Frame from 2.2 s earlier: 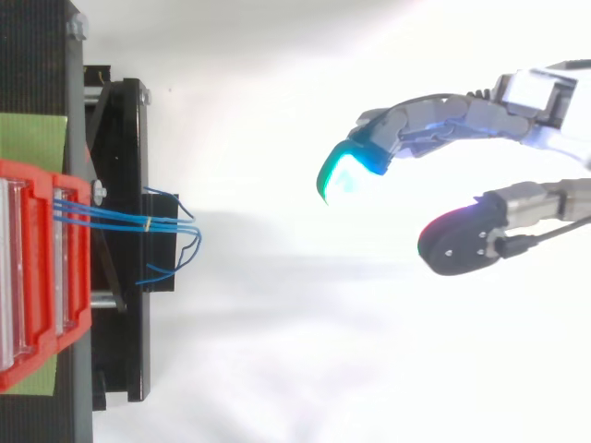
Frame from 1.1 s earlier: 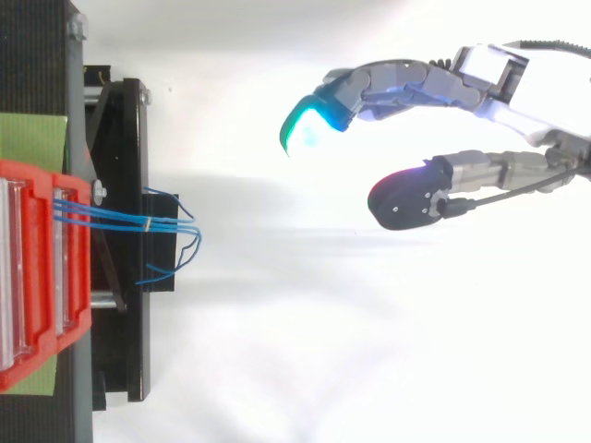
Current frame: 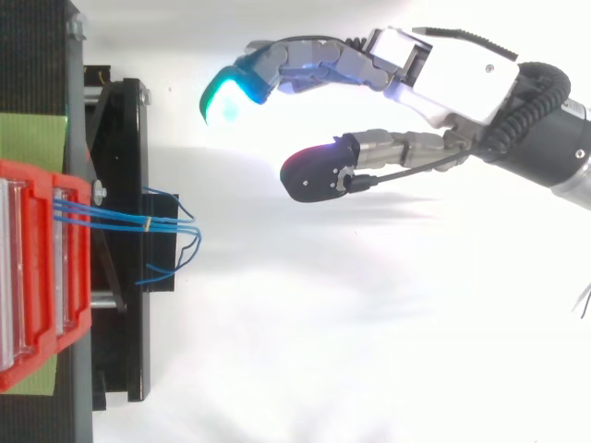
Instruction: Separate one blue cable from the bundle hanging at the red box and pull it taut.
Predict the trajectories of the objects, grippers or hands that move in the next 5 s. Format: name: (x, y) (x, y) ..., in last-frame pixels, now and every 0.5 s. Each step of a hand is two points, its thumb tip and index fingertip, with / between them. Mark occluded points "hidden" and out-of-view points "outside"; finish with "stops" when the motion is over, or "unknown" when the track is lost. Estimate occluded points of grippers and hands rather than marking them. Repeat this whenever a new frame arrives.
robot hand with glowing fingertips: (277, 173)/(214, 131) (265, 189)/(200, 139) (243, 206)/(181, 166) (230, 246)/(161, 203) (223, 270)/(151, 226) (216, 290)/(145, 244) (216, 306)/(140, 264) (215, 305)/(134, 265) (211, 300)/(127, 263) (208, 281)/(131, 250) (209, 264)/(139, 234)

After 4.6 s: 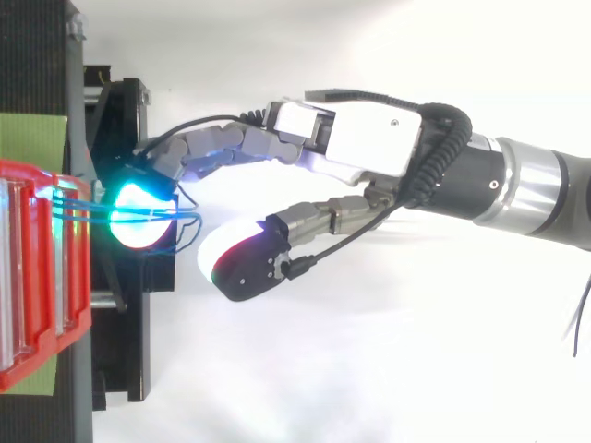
blue cable bundle: (151, 216) (151, 221) (155, 231) (162, 237) (168, 237) (173, 236) (178, 241) (183, 246) (190, 249) (196, 241) (202, 230)
robot hand with glowing fingertips: (208, 277)/(133, 246) (209, 260)/(140, 231) (201, 285)/(144, 256) (198, 295)/(154, 269) (193, 290)/(163, 274) (186, 281)/(169, 277) (199, 286)/(186, 279) (212, 291)/(203, 280) (243, 304)/(222, 278) (253, 293)/(233, 265) (251, 267)/(240, 255)

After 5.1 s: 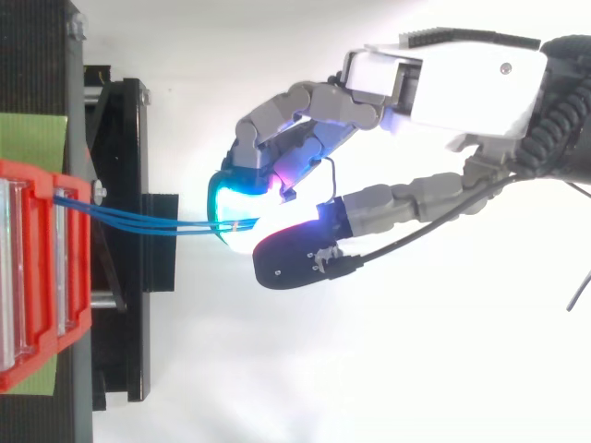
blue cable bundle: (203, 228) (208, 223) (211, 215) (213, 215) (213, 208) (213, 208) (215, 212) (217, 213) (217, 212) (217, 209) (217, 202)
robot hand with glowing fingertips: (250, 261)/(241, 253) (268, 278)/(247, 248) (256, 241)/(254, 239) (257, 238)/(256, 232) (257, 228)/(260, 217) (257, 230)/(259, 218) (259, 242)/(258, 223) (269, 262)/(255, 226) (259, 245)/(259, 227) (250, 227)/(257, 223) (247, 223)/(251, 212)

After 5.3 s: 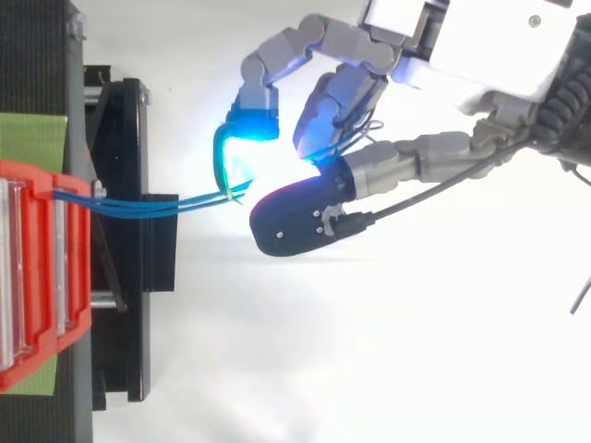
robot hand with glowing fingertips: (247, 222)/(248, 206) (271, 267)/(242, 209) (271, 271)/(239, 209) (247, 223)/(238, 208) (247, 229)/(242, 209) (251, 236)/(244, 210) (257, 243)/(245, 207) (266, 252)/(243, 202) (258, 230)/(239, 198) (246, 204)/(242, 198) (249, 214)/(244, 199)

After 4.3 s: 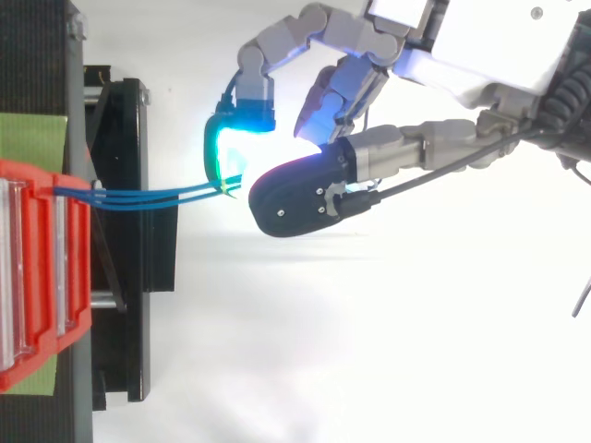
blue cable bundle: (220, 188) (221, 194) (222, 199) (225, 209) (226, 212) (226, 212) (225, 214) (228, 205) (232, 189) (230, 188) (224, 184)
robot hand with glowing fingertips: (245, 199)/(241, 197) (247, 210)/(243, 198) (250, 221)/(245, 199) (271, 255)/(244, 199) (276, 267)/(241, 200) (263, 247)/(239, 201) (253, 231)/(239, 204) (252, 231)/(237, 205) (252, 235)/(235, 207) (255, 246)/(237, 209) (244, 242)/(226, 209)

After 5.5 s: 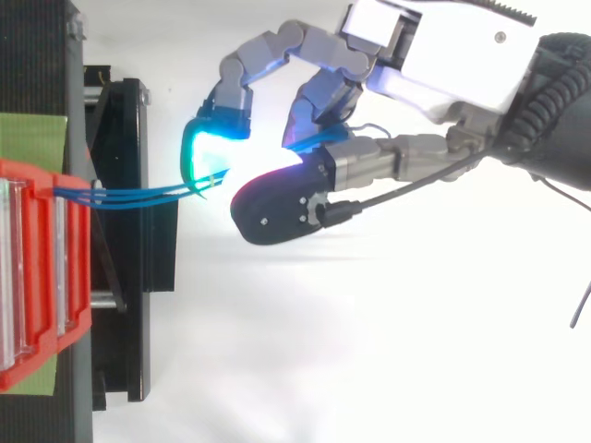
blue cable bundle: (220, 178) (220, 167) (220, 164) (227, 193) (224, 179) (224, 178) (223, 182) (223, 185) (223, 188) (223, 191) (224, 194)
robot hand with glowing fingertips: (227, 210)/(216, 200) (215, 174)/(223, 182) (210, 177)/(214, 173) (220, 217)/(211, 186) (215, 213)/(211, 196) (220, 229)/(215, 198) (215, 204)/(217, 198) (213, 203)/(220, 199) (214, 213)/(222, 200) (221, 234)/(217, 199) (228, 254)/(212, 199)

